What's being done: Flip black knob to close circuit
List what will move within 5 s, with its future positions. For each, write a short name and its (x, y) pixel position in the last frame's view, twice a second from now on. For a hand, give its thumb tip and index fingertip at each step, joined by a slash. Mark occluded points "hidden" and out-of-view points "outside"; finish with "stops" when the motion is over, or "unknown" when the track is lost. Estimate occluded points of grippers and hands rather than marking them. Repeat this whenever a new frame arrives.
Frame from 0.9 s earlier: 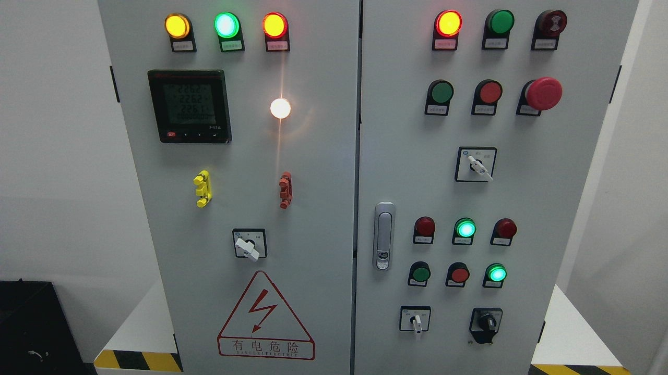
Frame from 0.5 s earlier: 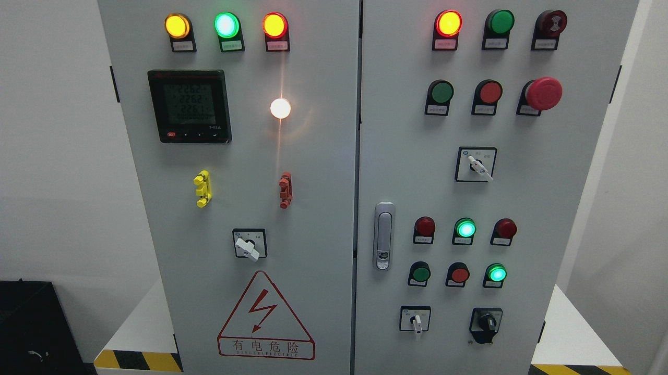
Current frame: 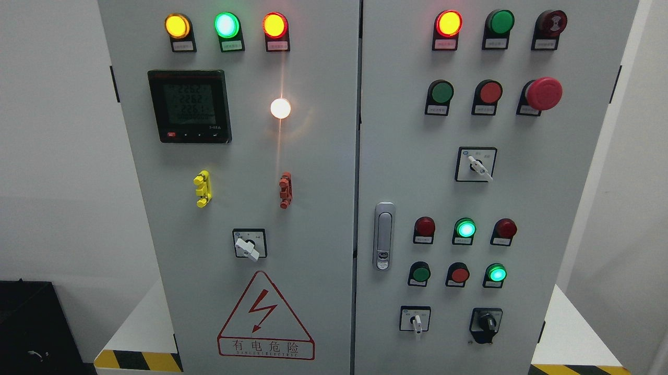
grey robot hand: outside outside outside outside outside outside outside (476, 366)/(515, 364) (473, 348)/(514, 348) (473, 341)/(515, 341) (475, 338)/(516, 339)

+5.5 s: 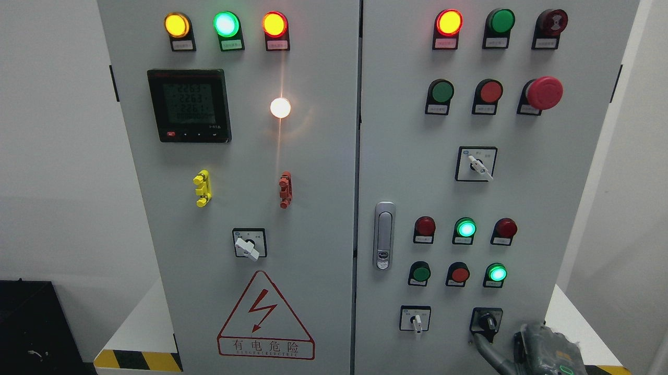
grey robot hand: (477, 335)/(518, 335) (478, 335)/(520, 336) (481, 335)/(523, 336) (485, 335)/(526, 335) (489, 337)/(529, 335) (490, 337)/(530, 335) (487, 337)/(527, 334) (484, 338)/(523, 337) (484, 345)/(514, 354) (474, 372)/(492, 369) (487, 371)/(501, 374)

